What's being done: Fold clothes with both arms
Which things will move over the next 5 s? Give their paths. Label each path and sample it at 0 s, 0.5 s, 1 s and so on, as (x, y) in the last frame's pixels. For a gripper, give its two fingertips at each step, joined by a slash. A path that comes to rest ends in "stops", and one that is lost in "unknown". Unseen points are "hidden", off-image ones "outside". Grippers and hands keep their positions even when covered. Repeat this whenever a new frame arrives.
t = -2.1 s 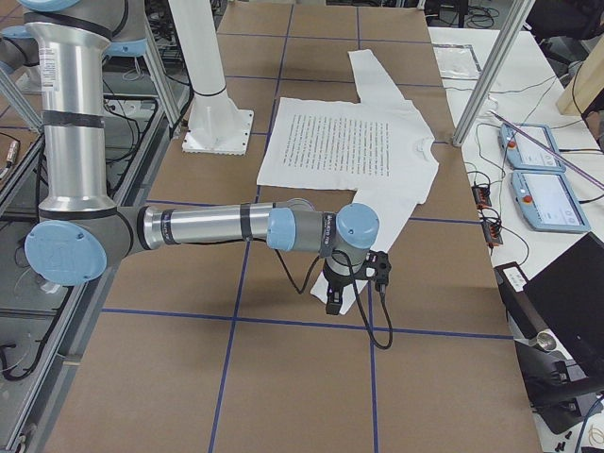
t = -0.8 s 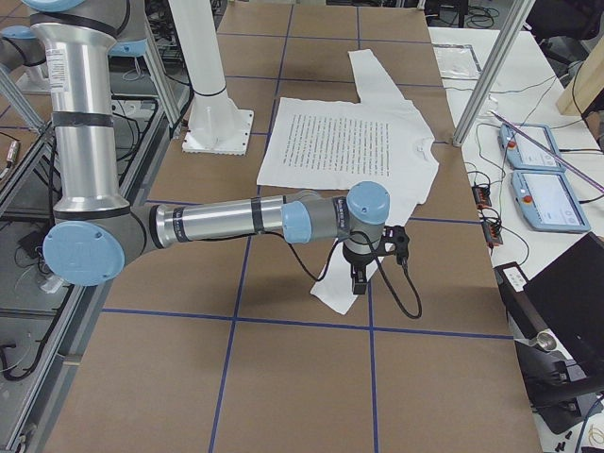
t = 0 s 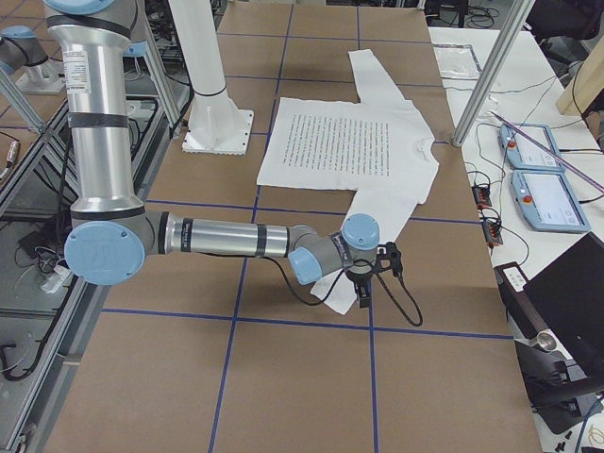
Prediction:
robot's right gripper: (353, 276)/(359, 304) (344, 286)/(350, 313) (338, 290)/(344, 316) (336, 296)/(341, 321) (338, 299)/(341, 315) (342, 297)/(344, 304) (343, 301)/(343, 301) (345, 289)/(345, 289) (360, 237)/(360, 238) (378, 173)/(378, 173) (385, 125)/(385, 126)

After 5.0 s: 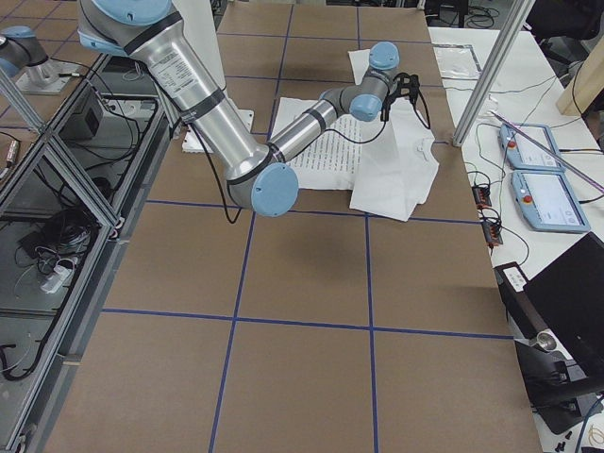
robot's left gripper: outside/(358, 6) outside/(358, 6) outside/(358, 6) outside/(358, 6) outside/(359, 6) outside/(360, 6) (363, 15)/(359, 22) (360, 29)/(358, 37) (363, 43)/(361, 51) stops
robot's right gripper: (385, 121)/(385, 121) (381, 80)/(381, 81) (367, 76)/(367, 76) (375, 90)/(375, 90) (382, 91)/(383, 96) (379, 81)/(381, 98) (379, 89)/(380, 105) (381, 114)/(383, 129) (378, 143)/(383, 160) (375, 147)/(379, 166) (374, 148)/(379, 167)

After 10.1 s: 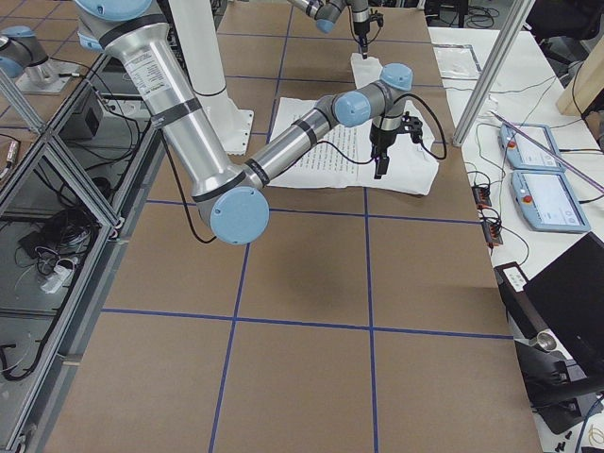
robot's left gripper: (364, 59)/(364, 59) (365, 77)/(365, 77) (374, 88)/(374, 88) (381, 99)/(381, 99) (359, 115)/(360, 115) (364, 127)/(364, 127) (355, 148)/(355, 148) (341, 156)/(347, 156) (342, 147)/(350, 148) (335, 120)/(340, 123) (326, 87)/(326, 92)
robot's right gripper: (373, 159)/(376, 179) (364, 185)/(366, 207) (363, 197)/(364, 220) (364, 198)/(365, 221) (365, 198)/(365, 222) (365, 198)/(365, 222) (365, 198)/(366, 221) (366, 198)/(367, 221) (364, 193)/(365, 216) (342, 180)/(339, 203) (309, 169)/(305, 189)

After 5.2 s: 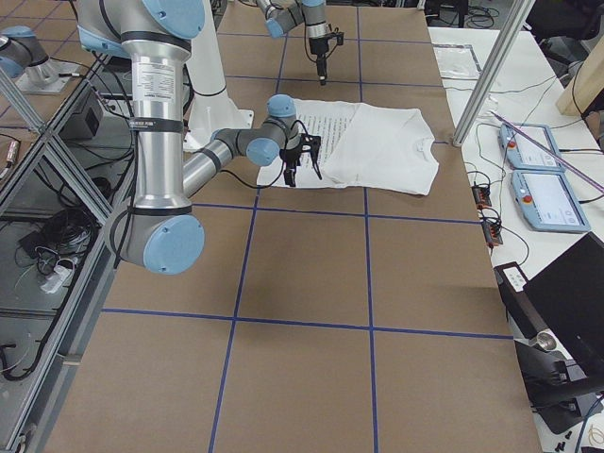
robot's right gripper: (296, 166)/(292, 186) (272, 165)/(267, 183) (265, 165)/(260, 183) (265, 164)/(260, 180) (265, 168)/(261, 184) (266, 171)/(261, 186) (265, 174)/(262, 186) (263, 177)/(261, 184) (263, 180)/(262, 182) (264, 180)/(264, 181) (266, 177)/(264, 185)

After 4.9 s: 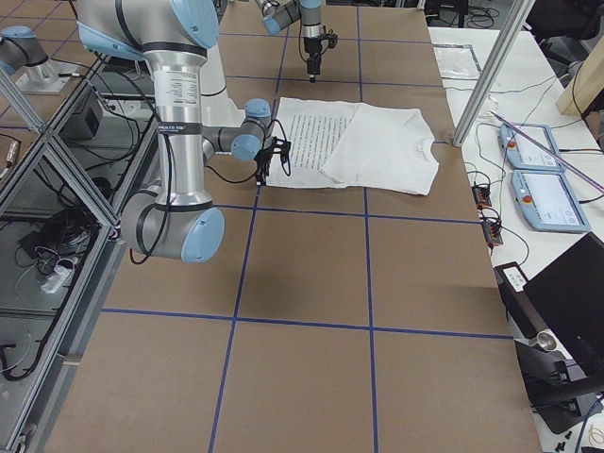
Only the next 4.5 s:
robot's left gripper: (318, 76)/(313, 83) (318, 76)/(313, 83) (318, 76)/(313, 83) (318, 76)/(313, 83) (318, 76)/(313, 83) (318, 76)/(313, 84) (318, 76)/(313, 84) (317, 77)/(313, 84) (306, 83)/(303, 90) (303, 84)/(300, 91)

